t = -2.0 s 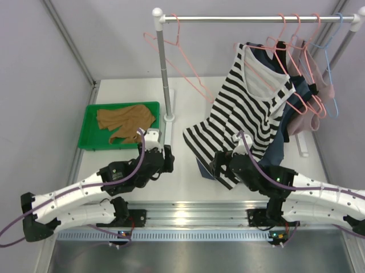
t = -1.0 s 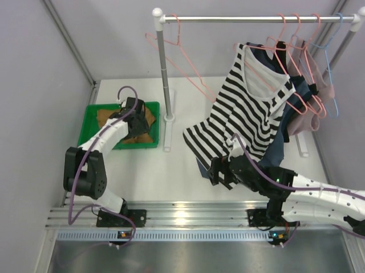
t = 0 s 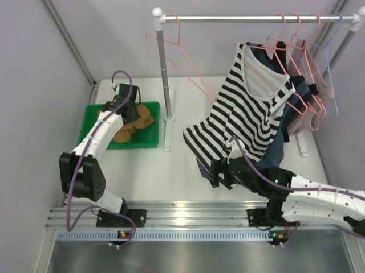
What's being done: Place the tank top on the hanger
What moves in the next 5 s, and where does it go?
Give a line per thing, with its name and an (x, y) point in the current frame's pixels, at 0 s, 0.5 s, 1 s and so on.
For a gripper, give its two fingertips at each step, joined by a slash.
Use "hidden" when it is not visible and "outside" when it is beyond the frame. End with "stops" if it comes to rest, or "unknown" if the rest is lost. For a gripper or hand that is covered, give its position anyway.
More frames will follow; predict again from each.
brown tank top: (128, 121) (116, 112) (149, 126) (170, 165) (173, 171) (173, 171) (173, 171) (174, 165) (179, 150) (185, 133) (192, 165)
robot's left gripper: (131, 119)/(131, 119) (116, 82)/(116, 82) (125, 85)/(125, 85) (179, 159)/(179, 159) (159, 152)/(170, 150) (146, 167)/(156, 163) (154, 165)/(163, 161) (158, 160)/(158, 160) (145, 110)/(145, 110) (143, 84)/(143, 84) (168, 171)/(168, 171)
robot's right gripper: (207, 175)/(226, 169) (205, 172)/(224, 165) (207, 162)/(226, 155) (202, 170)/(220, 162) (187, 176)/(204, 170) (183, 182)/(198, 177) (187, 180)/(196, 178) (193, 170)/(193, 170) (204, 131)/(204, 131) (217, 100)/(217, 100) (211, 183)/(211, 183)

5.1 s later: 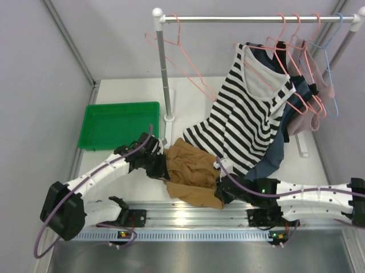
pink hanger: (180, 60) (180, 60) (180, 60) (180, 60) (180, 60) (180, 60) (180, 60) (180, 60) (182, 60) (185, 58) (189, 57)
robot's left gripper: (168, 179)/(170, 179) (169, 173)/(176, 173) (165, 166)/(172, 166) (163, 154)/(171, 154) (162, 151)/(169, 151) (161, 151)/(169, 151) (159, 151)/(167, 152) (158, 151)/(166, 152) stops
robot's right gripper: (215, 194)/(215, 194) (201, 198)/(208, 193) (202, 184)/(213, 179) (210, 158)/(227, 152) (206, 101)/(227, 95) (193, 71)/(213, 64) (185, 74)/(195, 70) (186, 71)/(191, 69) (185, 72)/(188, 70) (187, 70)/(187, 70) (191, 62)/(191, 62)

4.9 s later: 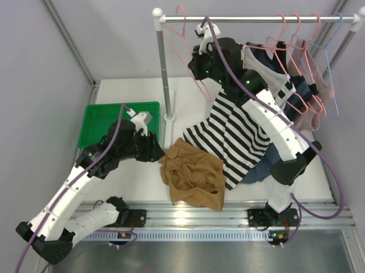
pink hanger: (186, 55) (196, 64) (207, 89) (229, 152) (234, 174) (227, 181) (214, 182) (198, 179) (183, 178) (179, 178) (179, 179)
robot's left gripper: (156, 152)/(164, 154) (156, 153)/(165, 154) (157, 172)/(165, 172) (166, 178)/(174, 178) (165, 179)/(172, 179) (168, 179)/(168, 179) (170, 174)/(170, 174) (170, 170)/(170, 170) (167, 167)/(167, 167) (165, 167)/(172, 169) (172, 161)/(180, 163)
robot's right gripper: (189, 65)/(189, 65) (197, 65)/(197, 65) (213, 103)/(213, 103) (237, 163)/(237, 163) (241, 180)/(241, 180) (235, 189)/(235, 189) (223, 190)/(223, 190) (208, 183)/(208, 183) (194, 183)/(194, 183) (190, 183)/(190, 183) (189, 185)/(189, 185)

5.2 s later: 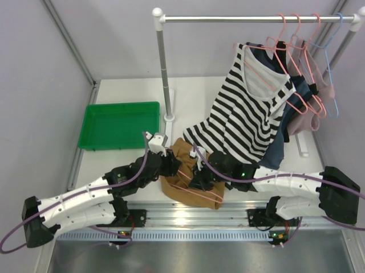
pink hanger: (179, 179) (177, 180) (178, 182) (178, 184) (176, 182) (173, 179) (170, 178) (170, 180) stops
robot's left gripper: (173, 160)/(181, 162) (176, 159)/(176, 159) (177, 162)/(177, 162) (179, 165)/(179, 165) (176, 163)/(176, 163) (171, 159)/(171, 159) (167, 161)/(167, 161) (167, 162)/(167, 162) stops
robot's right gripper: (188, 185)/(188, 185) (187, 183)/(188, 183) (198, 168)/(207, 164) (209, 186)/(218, 183) (215, 201)/(215, 201) (216, 205)/(217, 205) (217, 193)/(224, 192) (198, 189)/(202, 188) (198, 190)/(201, 189) (191, 195)/(197, 193) (198, 196)/(200, 196)

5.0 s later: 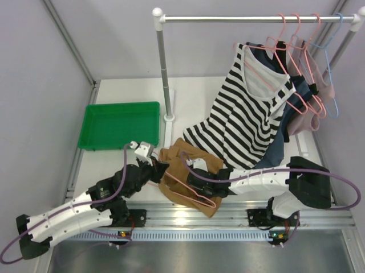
brown tank top: (191, 176) (190, 176) (190, 175) (190, 175) (191, 174) (192, 174) (193, 172) (192, 168) (189, 153) (187, 148) (186, 148)
pink hanger: (171, 182) (169, 180) (167, 179) (165, 179) (169, 177) (177, 175) (185, 165) (189, 148) (194, 124) (196, 115) (197, 114)
robot's left gripper: (168, 164)/(168, 164) (167, 162)/(167, 162) (163, 160)/(163, 160) (163, 161)/(163, 161) (170, 160)/(171, 160) (178, 158)/(178, 158) (179, 148)/(179, 148) (181, 126)/(181, 126) (186, 98)/(187, 98) (182, 82)/(182, 82) (189, 88)/(189, 88)
robot's right gripper: (198, 196)/(200, 196) (204, 188)/(204, 188) (211, 186)/(211, 186) (212, 181)/(212, 181) (201, 169)/(201, 169) (201, 164)/(201, 164) (199, 157)/(207, 154) (206, 145)/(215, 136) (199, 124)/(208, 112) (197, 122)/(207, 110) (206, 132)/(210, 127)

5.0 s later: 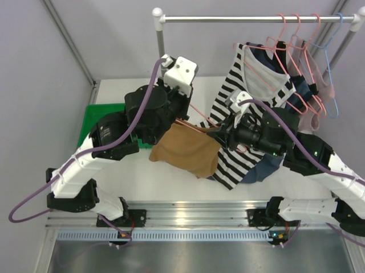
brown tank top: (186, 148) (188, 149) (189, 147) (200, 128) (218, 114) (221, 109) stops
pink hanger: (197, 114) (198, 114) (201, 112) (218, 91) (236, 71) (237, 62) (236, 63) (235, 66) stops
robot's left gripper: (190, 88)/(190, 88) (190, 89)/(201, 95) (182, 94)/(203, 106) (156, 91)/(178, 101) (159, 93)/(181, 103) (160, 96)/(180, 106) (162, 98)/(183, 108) (166, 104)/(186, 114) (162, 107)/(182, 117) (162, 123)/(181, 132) (159, 145)/(176, 151)
robot's right gripper: (207, 131)/(209, 128) (211, 131)/(212, 131) (215, 128)/(216, 128) (224, 115)/(225, 115) (242, 88)/(243, 87) (242, 77)/(243, 77) (239, 77)/(240, 77) (237, 79)/(243, 79) (243, 82)/(258, 82) (258, 129)/(274, 127) (256, 152)/(272, 151)

